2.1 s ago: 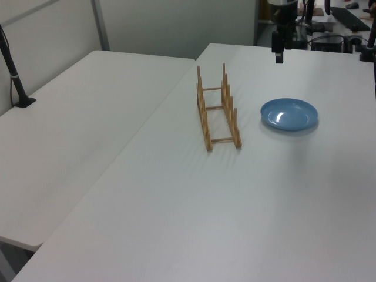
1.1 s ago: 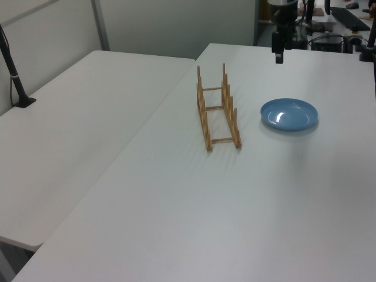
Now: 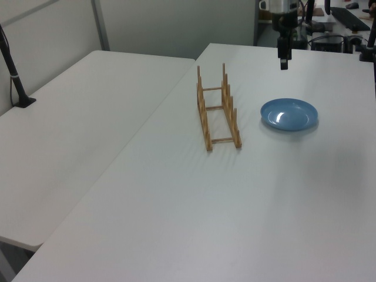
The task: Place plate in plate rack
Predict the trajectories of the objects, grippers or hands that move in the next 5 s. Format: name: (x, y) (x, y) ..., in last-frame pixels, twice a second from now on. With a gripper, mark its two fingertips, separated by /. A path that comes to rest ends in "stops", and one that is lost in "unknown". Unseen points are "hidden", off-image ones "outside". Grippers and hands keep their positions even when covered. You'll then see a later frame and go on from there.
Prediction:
blue plate: (289, 115) (289, 115) (289, 115) (289, 115) (288, 114) (284, 114) (281, 114) stops
gripper: (288, 60)/(284, 70) (289, 81)/(286, 88) (288, 92)/(287, 98) (287, 98)/(287, 103) (287, 104)/(287, 107) (285, 102)/(285, 103) (271, 68)/(271, 68) (276, 64)/(276, 65) (282, 80)/(283, 87) (284, 92)/(285, 99) (282, 101)/(282, 105)

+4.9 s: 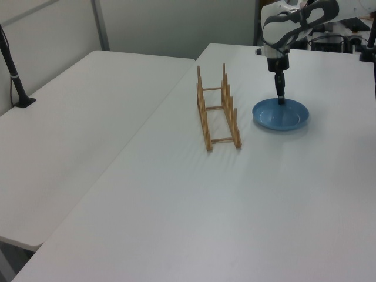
blue plate: (281, 114) (279, 115) (276, 111) (275, 114) (275, 114) (275, 114) (275, 114) (275, 114) (269, 113) (278, 96) (277, 69)
gripper: (283, 99)/(283, 104) (279, 105)/(279, 107) (278, 101)/(278, 102) (273, 61)/(272, 61) (279, 71)/(278, 73) (281, 90)/(277, 92) (279, 98)/(277, 99) (274, 105)/(273, 106) (272, 104)/(271, 105) (280, 85)/(280, 85) (281, 56)/(281, 56)

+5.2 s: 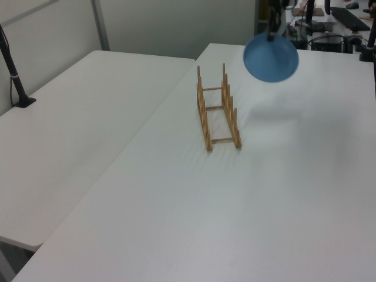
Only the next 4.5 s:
blue plate: (271, 58) (239, 32) (220, 45) (214, 59) (211, 72) (212, 69) (214, 67) (217, 75) (219, 85) (220, 88)
gripper: (269, 39)/(269, 40) (238, 6)/(238, 8) (218, 16)/(218, 18) (208, 38)/(209, 40) (210, 44)/(210, 46) (212, 40)/(213, 42) (214, 39)/(214, 40) (216, 48)/(216, 50) (217, 52)/(218, 60) (213, 54)/(211, 77)

